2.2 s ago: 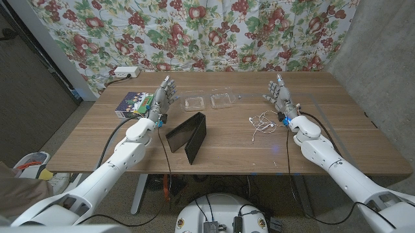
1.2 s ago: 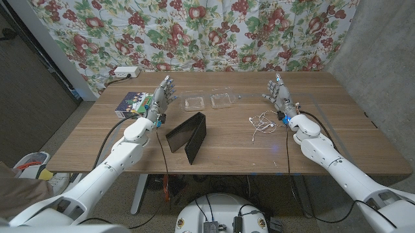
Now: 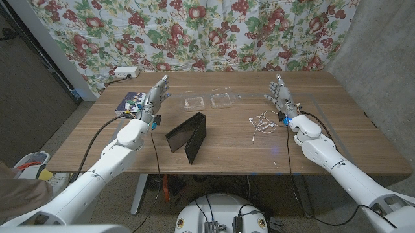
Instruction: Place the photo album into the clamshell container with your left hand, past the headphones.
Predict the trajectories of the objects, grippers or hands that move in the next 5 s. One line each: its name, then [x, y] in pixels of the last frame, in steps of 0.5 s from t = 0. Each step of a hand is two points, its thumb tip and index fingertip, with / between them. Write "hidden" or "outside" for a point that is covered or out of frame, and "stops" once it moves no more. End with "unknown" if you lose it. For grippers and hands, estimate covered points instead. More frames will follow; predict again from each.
left robot hand: [167, 76]/[168, 80] [167, 76]/[167, 78] [169, 77]/[167, 77] [171, 77]/[167, 76] [173, 78]/[167, 76] [177, 80]/[169, 76] [181, 82]/[171, 76] [184, 84]/[174, 76] [186, 87]/[176, 79] [187, 91]/[177, 81] [188, 93]/[179, 82]

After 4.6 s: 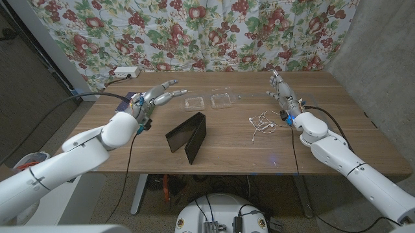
left robot hand: [187, 91]/[178, 81] [189, 94]/[180, 83] [192, 96]/[181, 85] [195, 98]/[183, 86] [198, 101]/[185, 88] [201, 105]/[188, 92] [203, 109]/[190, 95] [205, 113]/[192, 98] [207, 116]/[194, 100] [209, 119]/[196, 102] [210, 121]/[197, 104]

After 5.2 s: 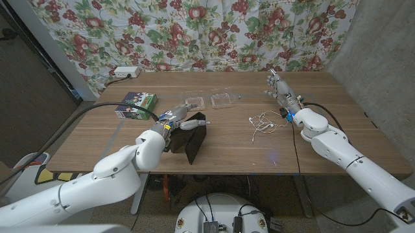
left robot hand: [210, 122]/[198, 105] [211, 125]/[199, 107] [211, 127]/[200, 109] [211, 128]/[199, 110] [211, 129]/[198, 111] [209, 131]/[199, 113] [206, 133]/[199, 114] [203, 133]/[201, 115] [202, 132]/[203, 117] [201, 131]/[203, 121] [199, 129]/[201, 120]

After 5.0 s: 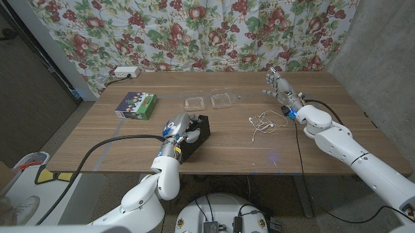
black photo album: [193, 137] [193, 134] [191, 129] [191, 123] [192, 115] [192, 108] [191, 102] [191, 95] [190, 90] [190, 86] [188, 80]
left robot hand: [199, 129]/[201, 120] [198, 126]/[200, 116] [196, 121]/[198, 112] [196, 116]/[196, 107] [196, 108]/[197, 100] [197, 102]/[197, 93] [195, 95]/[196, 87] [194, 89]/[195, 80] [193, 84]/[195, 75] [194, 80]/[196, 71] [192, 76]/[194, 67]
right robot hand: [272, 67]/[267, 75] [271, 67]/[267, 75] [271, 67]/[267, 74] [271, 65]/[267, 72] [271, 63]/[268, 70] [272, 62]/[268, 69] [273, 62]/[269, 68] [274, 62]/[270, 68] stops

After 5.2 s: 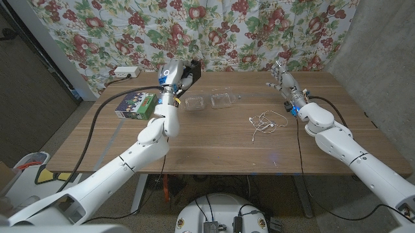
black photo album: [187, 78] [186, 76] [187, 74] [190, 74] [192, 74] [193, 76] [195, 78] [197, 79] [197, 81] [199, 82] [201, 83]
left robot hand: [191, 74]/[193, 65] [190, 72]/[193, 64] [191, 71]/[194, 63] [194, 72]/[197, 63] [196, 72]/[200, 64] [198, 75]/[202, 66] [200, 77]/[204, 68] [201, 79]/[206, 70] [203, 81]/[208, 72] [205, 83]/[210, 74] [207, 86]/[213, 76]

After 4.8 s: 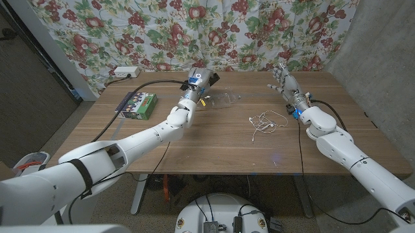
black photo album: [200, 82] [203, 85] [205, 87] [207, 89] [205, 91] [202, 94] stops
left robot hand: [206, 84]/[212, 75] [209, 88]/[215, 78] [212, 91]/[218, 80] [212, 95]/[219, 83] [211, 98]/[217, 83] [209, 101]/[214, 88] [208, 102]/[210, 90] [208, 99]/[209, 87] [208, 93]/[207, 82] [208, 87]/[204, 77] [209, 83]/[202, 74]

